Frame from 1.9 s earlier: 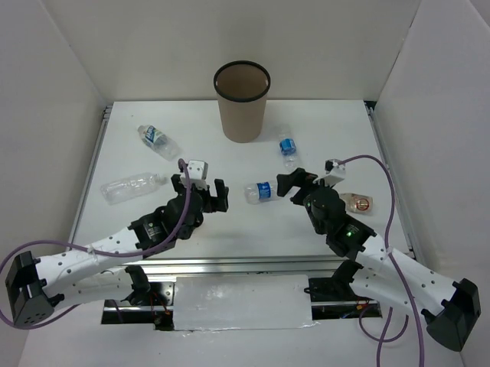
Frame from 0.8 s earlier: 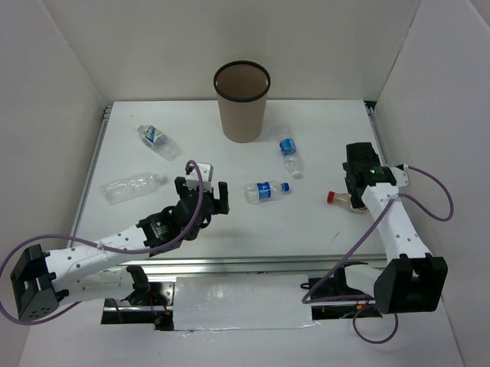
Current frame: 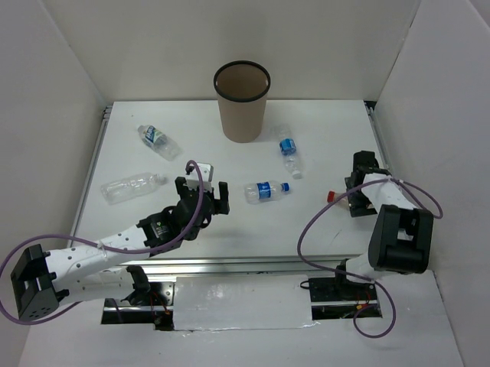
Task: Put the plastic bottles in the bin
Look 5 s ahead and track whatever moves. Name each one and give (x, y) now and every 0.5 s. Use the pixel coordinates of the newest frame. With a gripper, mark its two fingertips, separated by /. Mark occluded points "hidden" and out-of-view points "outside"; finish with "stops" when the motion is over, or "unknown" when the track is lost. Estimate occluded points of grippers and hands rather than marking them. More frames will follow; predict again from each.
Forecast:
small red-capped bottle: (351, 202) (350, 192) (330, 120) (290, 52) (256, 55) (250, 83) hidden hidden hidden hidden hidden
robot's left gripper: (200, 187)/(227, 191) (201, 187)/(228, 191) (203, 188)/(230, 193) (207, 189)/(232, 195) (211, 192)/(235, 198) (212, 193)/(236, 199) (208, 191)/(233, 197) (201, 189)/(227, 193) stops
robot's right gripper: (351, 192)/(355, 215) (350, 196)/(353, 208) (331, 124)/(338, 136) (287, 48)/(298, 52) (246, 53)/(258, 52) (246, 59)/(264, 57) (270, 64)/(292, 65) (278, 120)/(302, 122) (275, 135)/(298, 136) (281, 145)/(303, 146) (285, 147)/(298, 148)

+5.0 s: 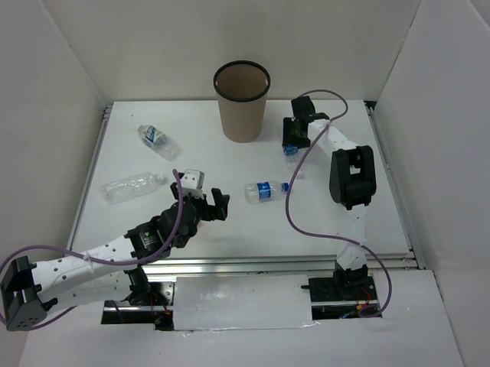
slim blue-label bottle with white cap: (291, 151) (297, 127) (304, 47) (269, 39) (248, 55) (235, 94) (239, 94) stops
short blue-capped Pepsi bottle: (266, 191) (266, 191) (266, 191) (266, 191) (266, 191) (266, 191) (266, 191) (266, 191) (266, 191) (267, 190) (267, 107)
robot's left gripper: (202, 191)/(228, 195) (203, 191)/(229, 196) (204, 191)/(229, 196) (203, 190)/(227, 195) (204, 191)/(229, 197) (203, 191)/(229, 196) (199, 192)/(225, 195) (194, 189)/(220, 191) stops
robot's right gripper: (285, 147)/(298, 148) (293, 124)/(307, 126) (301, 51)/(315, 49) (263, 38)/(273, 36) (245, 58)/(254, 56) (249, 65)/(267, 61) (284, 77)/(299, 94) (285, 174)/(297, 196) (272, 181)/(284, 203) (273, 185)/(278, 194) (277, 101)/(287, 112)

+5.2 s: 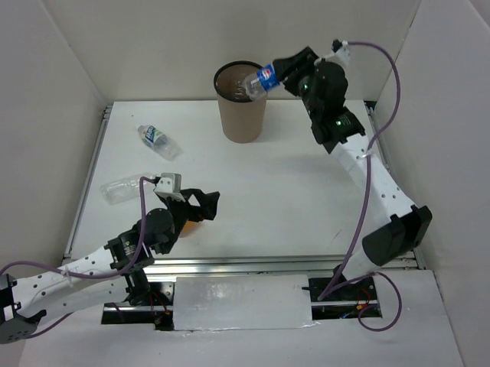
short blue-capped Pepsi bottle: (267, 77) (254, 85) (250, 94) stops
small orange bottle: (181, 222) (181, 222) (181, 222) hidden hidden (181, 222) (181, 222) (181, 221) (203, 170) (238, 86) (241, 71)
robot's left gripper: (193, 189)/(218, 192) (196, 190)/(221, 194) (198, 191)/(223, 195) (197, 192)/(223, 195) (183, 170)/(211, 173) (187, 185)/(209, 197) (185, 194)/(206, 209) (178, 208)/(197, 222) (199, 165)/(216, 174) (232, 64)/(254, 70) (226, 54)/(245, 59)
robot's right gripper: (275, 61)/(287, 70) (247, 46)/(261, 49) (244, 57)/(265, 60) (274, 82)/(294, 88) (277, 166)/(296, 172) (273, 176)/(291, 180) (274, 175)/(290, 178) stops

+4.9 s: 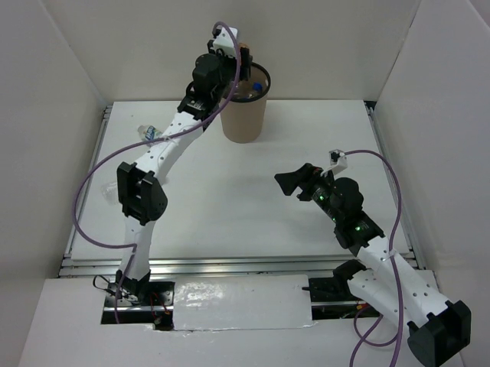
small orange bottle: (242, 63) (240, 92) hidden hidden hidden hidden hidden hidden hidden hidden hidden
large clear unlabelled bottle: (132, 187) (132, 187) (132, 187) (132, 187) (132, 187) (132, 187) (132, 186) (130, 186) (158, 149) (195, 65) (241, 38)
robot's left gripper: (231, 51)/(250, 56) (228, 65)/(249, 73) (210, 61)/(236, 70) (112, 106)/(140, 98) (109, 176)/(123, 153) (125, 193)/(132, 172) (128, 195)/(133, 174) (129, 192)/(132, 179) (149, 165)/(153, 155) (198, 44)/(208, 41) (237, 41)/(245, 44)
robot's right gripper: (276, 175)/(294, 177) (274, 177)/(292, 179) (273, 177)/(292, 179) (270, 179)/(289, 181) stops

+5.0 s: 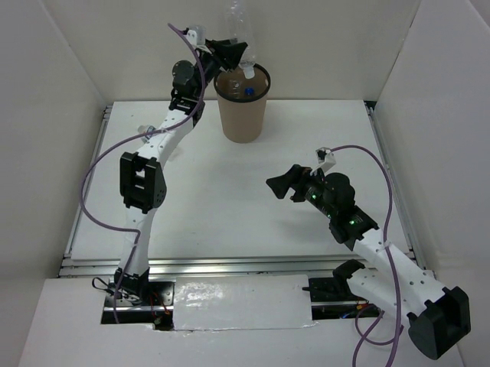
large clear unlabelled bottle: (241, 37) (244, 70) (249, 81) stops
water bottle with blue-green label: (158, 141) (158, 141) (158, 141) (158, 141) (158, 141) (158, 141) (155, 141) (154, 140) (189, 92) (222, 48) (232, 51)
robot's left gripper: (236, 40)/(244, 42) (234, 56)/(251, 62) (209, 54)/(234, 58) (151, 72)/(179, 63) (143, 122)/(163, 108) (140, 141)/(157, 127) (142, 143)/(157, 128) (147, 143)/(156, 134) (179, 104)/(192, 96) (214, 37)/(226, 38) (228, 48)/(239, 51)
robot's right gripper: (268, 180)/(286, 180) (266, 181)/(285, 181) (265, 182)/(284, 182) (264, 183)/(283, 182) (263, 183)/(282, 183) (262, 184)/(281, 183) (260, 185)/(279, 184) stops

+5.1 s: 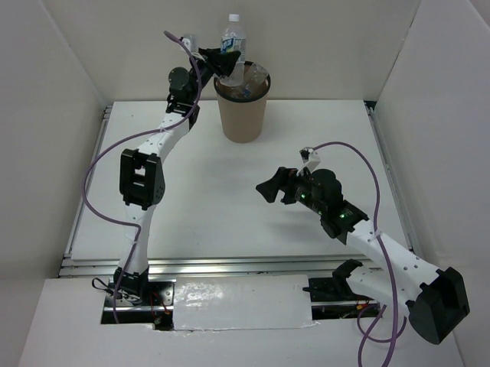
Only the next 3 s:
water bottle with blue-green label: (233, 52) (235, 57) (238, 65) (241, 72) stops
robot's left gripper: (228, 49)/(239, 52) (229, 52)/(239, 55) (226, 51)/(243, 57) (228, 54)/(246, 60) (200, 64)/(226, 66) (195, 150)/(222, 152) (201, 173)/(228, 179)
robot's right gripper: (257, 186)/(276, 185) (257, 186)/(276, 185) (257, 186)/(276, 185) (257, 186)/(276, 185) (259, 183)/(279, 183) (261, 177)/(281, 179) (265, 174)/(286, 176)

